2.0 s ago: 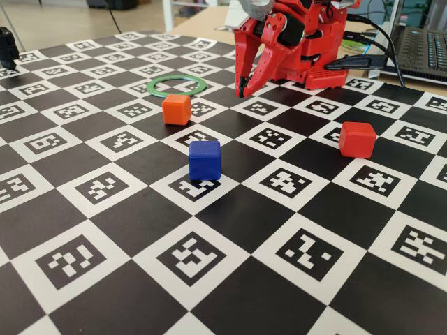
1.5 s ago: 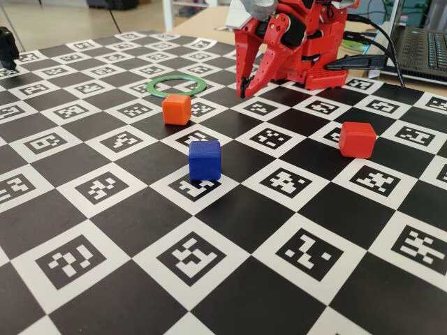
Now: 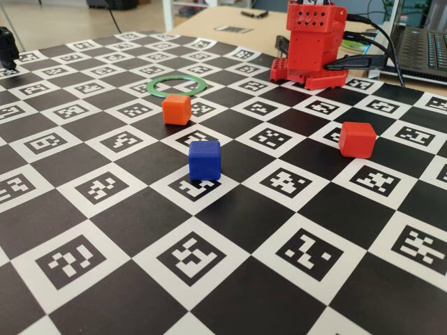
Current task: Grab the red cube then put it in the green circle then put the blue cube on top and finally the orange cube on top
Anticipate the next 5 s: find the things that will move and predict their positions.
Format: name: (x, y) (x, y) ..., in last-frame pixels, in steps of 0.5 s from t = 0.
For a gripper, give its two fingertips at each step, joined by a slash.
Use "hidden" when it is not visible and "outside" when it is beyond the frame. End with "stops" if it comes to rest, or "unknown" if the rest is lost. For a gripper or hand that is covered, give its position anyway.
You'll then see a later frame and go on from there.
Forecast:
red cube: (358, 140) (358, 140) (358, 140) (358, 140) (358, 140) (358, 140) (358, 141) (359, 132) (282, 94) (186, 48) (173, 52)
red robot gripper: outside outside (320, 131)/(350, 105) (323, 151)/(347, 122) (336, 169)/(351, 138) (352, 175)/(353, 143) (352, 168)/(354, 143) (352, 149)/(356, 131) (272, 106)/(285, 91) (172, 56)/(194, 44) (161, 59)/(182, 48)

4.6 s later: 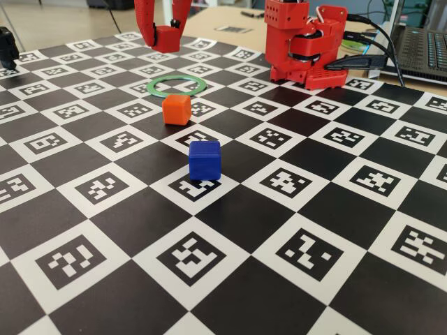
red cube: (166, 39) (175, 56) (182, 71) (179, 77) (176, 77) stops
red robot gripper: (152, 46)/(176, 35) (163, 62)/(184, 52) (171, 77)/(190, 66) (168, 83)/(187, 72) (163, 84)/(184, 73) (157, 86)/(188, 73) (167, 89)/(208, 73) (176, 91)/(227, 74) (183, 101)/(241, 81) (177, 140)/(237, 114) (172, 178)/(232, 148)

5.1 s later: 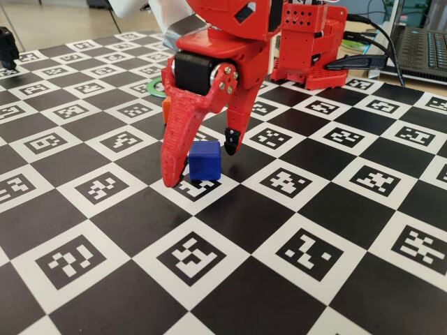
blue cube: (205, 161) (205, 161) (205, 161) (205, 159) (209, 151) (213, 143) (183, 77) (165, 32) (174, 41) (173, 50) (171, 54)
red robot gripper: (171, 186)/(231, 154) (161, 169)/(234, 156) (152, 156)/(236, 158) (155, 155)/(235, 160) (171, 153)/(234, 154) (186, 150)/(234, 147) (162, 87)/(200, 81) (149, 42)/(178, 33) (161, 49)/(183, 38) (161, 57)/(182, 46) (156, 62)/(181, 52)

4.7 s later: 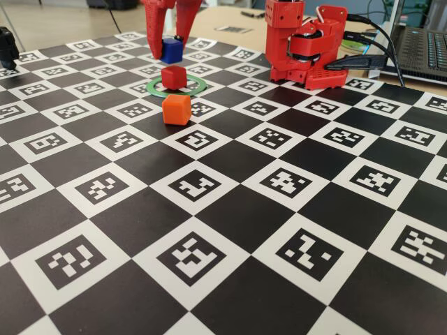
orange cube: (177, 110) (177, 110) (177, 110) (177, 110) (177, 110) (177, 110) (177, 110) (177, 110) (177, 110) (178, 107) (184, 92)
red robot gripper: (158, 58)/(180, 47) (155, 65)/(181, 55) (151, 66)/(184, 57) (145, 59)/(188, 49) (139, 52)/(191, 41) (147, 84)/(197, 68) (148, 120)/(194, 99) (148, 127)/(188, 106) (156, 130)/(185, 106) (166, 126)/(184, 103) (175, 106)/(188, 87)

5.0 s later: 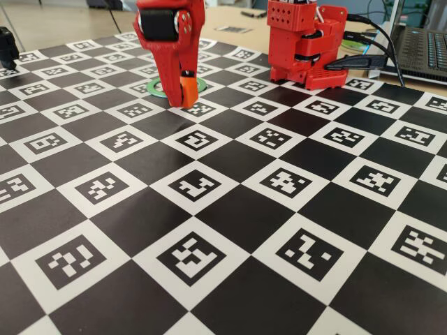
orange cube: (184, 92) (156, 30) (157, 18) (163, 27) (169, 38) stops
red robot gripper: (175, 106)/(188, 87) (143, 42)/(166, 27) (144, 27)/(168, 16) (151, 36)/(173, 26) (157, 47)/(179, 37) (152, 45)/(185, 35) outside (190, 90)/(202, 89) (227, 94)/(224, 93) (244, 102)/(240, 103) (250, 98)/(244, 98)

